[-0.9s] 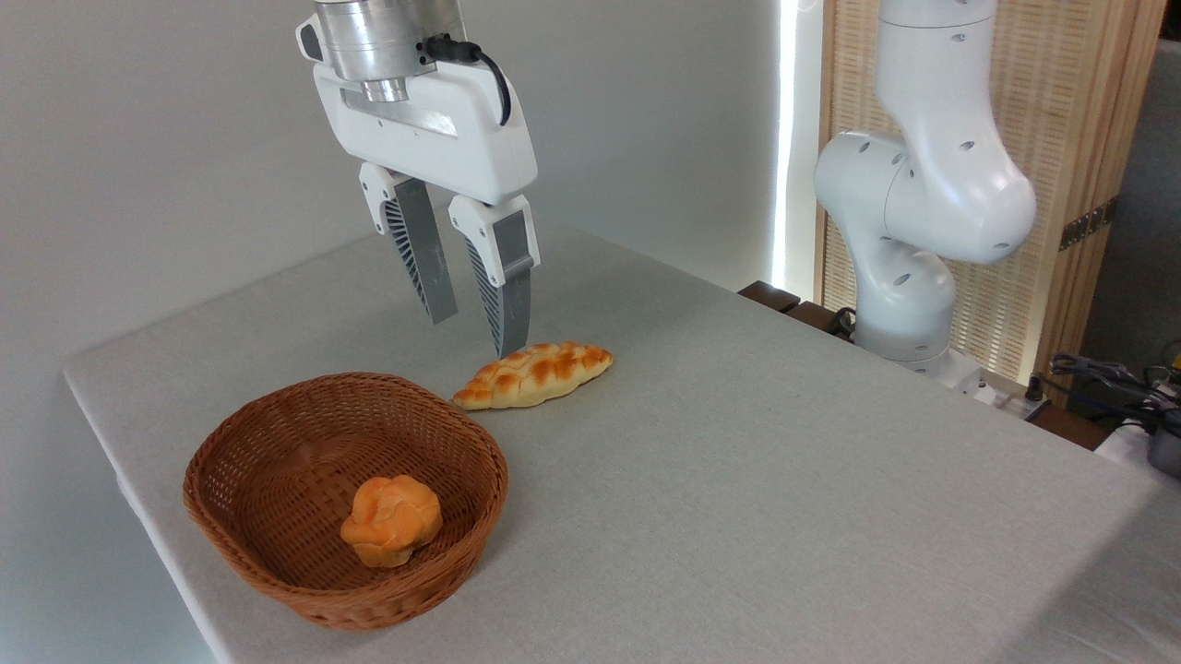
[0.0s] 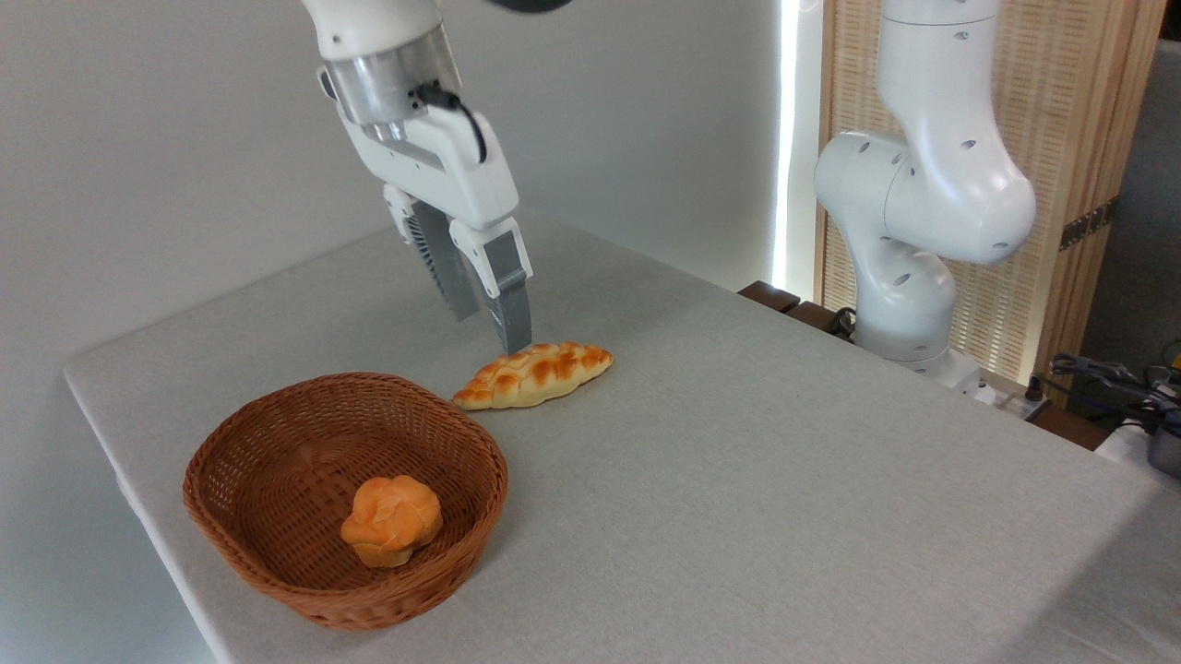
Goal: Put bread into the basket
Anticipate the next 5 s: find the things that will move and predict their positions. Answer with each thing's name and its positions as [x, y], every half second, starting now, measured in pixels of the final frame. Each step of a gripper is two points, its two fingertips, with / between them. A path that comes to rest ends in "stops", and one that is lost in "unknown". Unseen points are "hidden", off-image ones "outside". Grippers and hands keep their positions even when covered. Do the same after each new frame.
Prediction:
long golden bread loaf: [533, 376] [533, 376] [533, 375] [532, 371] [533, 370] [497, 341] [354, 356] [319, 406] [332, 476] stops
white gripper with gray fingers: [465, 315]/[519, 354] [497, 337]/[528, 376] [516, 350]/[541, 387] [520, 358]/[545, 392] [526, 365]/[542, 388] [491, 338]/[506, 353] [349, 349]/[376, 365] [314, 395]/[340, 417] [295, 387]/[340, 439] [356, 337]/[410, 385] [400, 308]/[461, 353]

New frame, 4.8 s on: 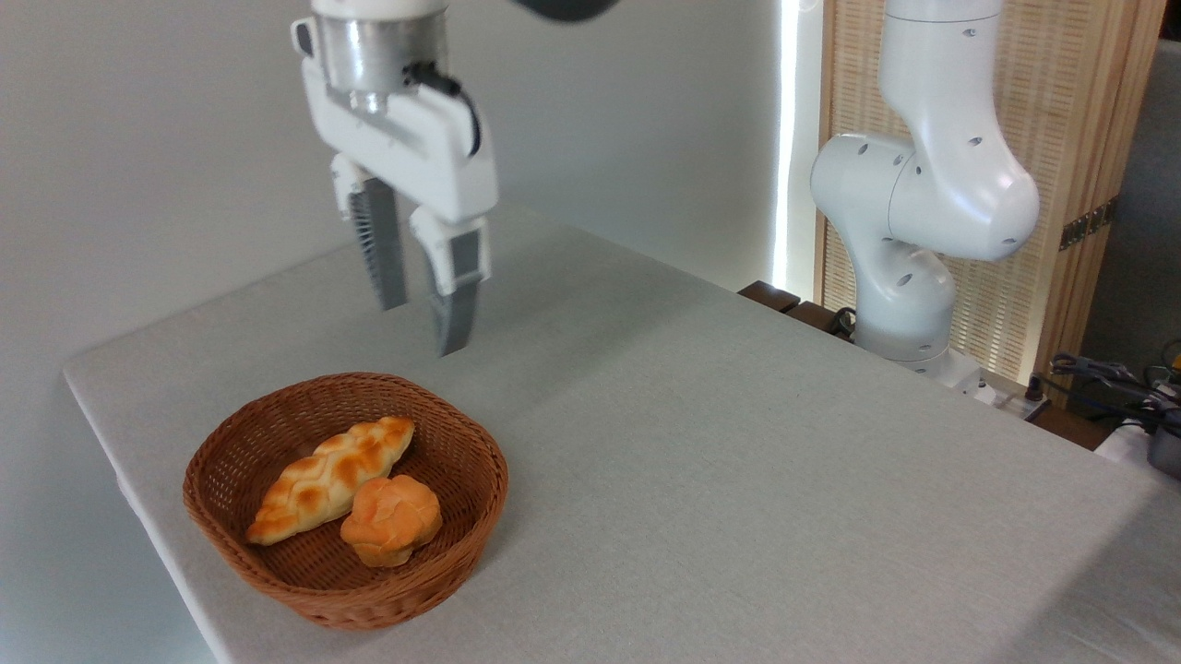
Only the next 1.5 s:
white gripper with gray fingers: [393, 306]/[452, 352] [410, 311]/[473, 355] [427, 316]/[495, 358] [437, 319]/[507, 360]

